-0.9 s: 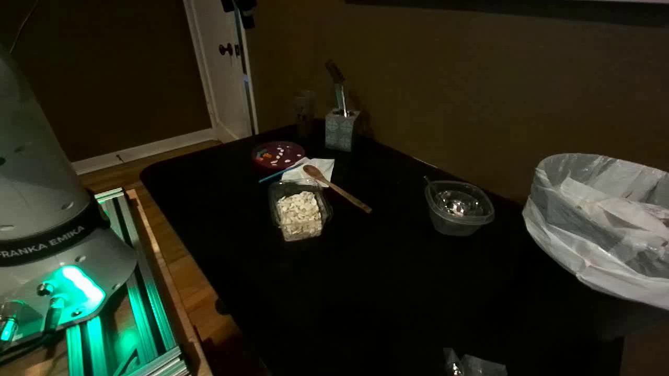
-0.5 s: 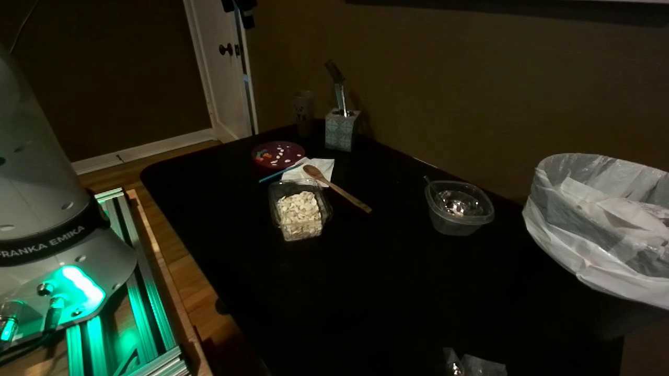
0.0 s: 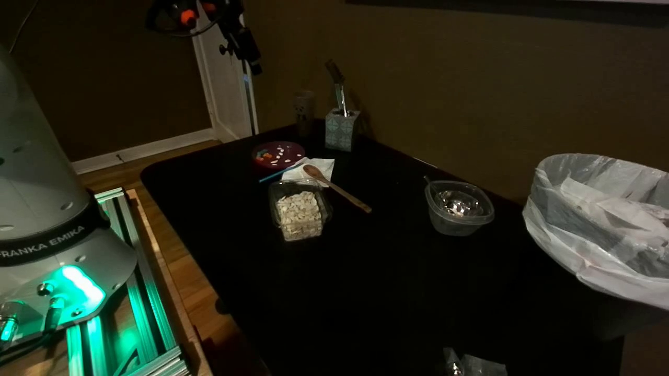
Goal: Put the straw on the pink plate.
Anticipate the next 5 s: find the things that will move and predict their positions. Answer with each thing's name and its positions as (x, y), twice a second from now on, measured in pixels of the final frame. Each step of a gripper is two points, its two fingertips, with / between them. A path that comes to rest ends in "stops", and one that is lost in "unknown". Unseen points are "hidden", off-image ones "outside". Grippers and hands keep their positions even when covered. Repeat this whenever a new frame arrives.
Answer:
blue straw: (283, 170) (283, 170) (283, 170) (283, 170) (283, 170) (283, 170) (283, 170) (283, 170) (282, 166) (287, 154) (263, 149)
gripper: (258, 72)/(243, 58) (240, 117)/(231, 106) (236, 136)/(227, 125) (248, 145)/(237, 135) (259, 162)/(245, 152) (262, 165)/(248, 154) (271, 177)/(258, 165) (267, 181)/(262, 176) (265, 176)/(264, 175) (272, 162)/(271, 161) (248, 157)/(247, 156)

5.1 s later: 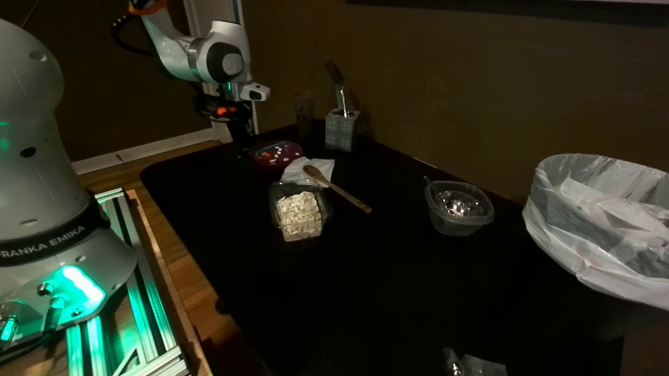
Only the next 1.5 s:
blue straw: (260, 148) (266, 150) (271, 151) (276, 153)
gripper: (246, 155)/(244, 154) (254, 142)/(252, 142) (267, 155)/(266, 154) (262, 158)/(258, 155)

